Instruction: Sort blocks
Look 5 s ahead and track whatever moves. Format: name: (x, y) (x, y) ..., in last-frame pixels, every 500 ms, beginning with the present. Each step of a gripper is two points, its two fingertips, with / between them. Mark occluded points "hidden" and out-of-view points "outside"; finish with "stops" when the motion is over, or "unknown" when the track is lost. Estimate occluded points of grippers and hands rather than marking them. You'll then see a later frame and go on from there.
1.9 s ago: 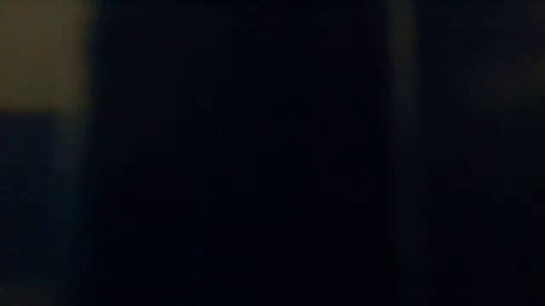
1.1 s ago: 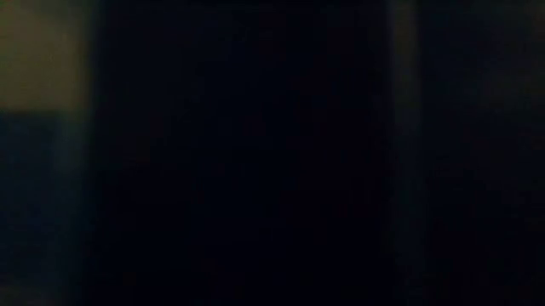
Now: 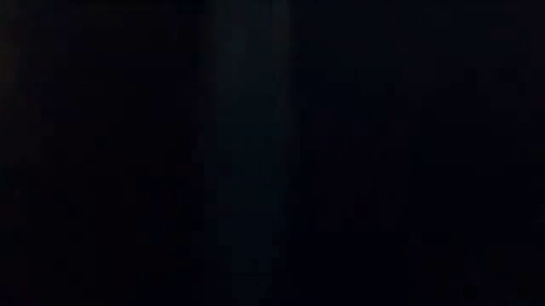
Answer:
blue ribbed plastic bin: (272, 153) (270, 153) (253, 149) (230, 143) (230, 143) (230, 143) (230, 143) (231, 131) (232, 113) (234, 111) (236, 110)
right gripper: outside outside outside outside outside outside outside outside (441, 40)/(460, 43) (435, 37)/(455, 41) (430, 35)/(450, 38)

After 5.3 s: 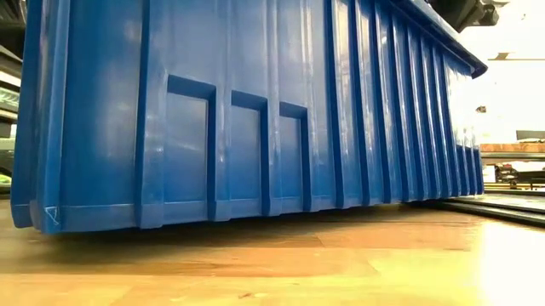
blue ribbed plastic bin: (237, 109) (237, 110) (247, 112) (260, 116) (264, 117) (265, 114) (266, 114) (265, 115) (264, 118) (267, 119) (268, 128)
right gripper: (427, 34)/(448, 37) (432, 35)/(452, 40) (442, 36)/(463, 41) outside outside outside outside outside outside outside outside

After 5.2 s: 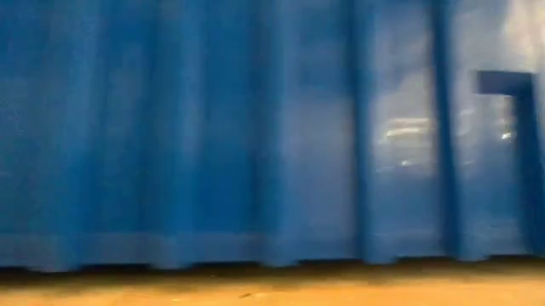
blue ribbed plastic bin: (269, 132) (271, 138) (272, 145) (272, 145) (272, 145) (272, 145) (272, 148) (272, 148) (272, 148) (272, 148) (272, 143)

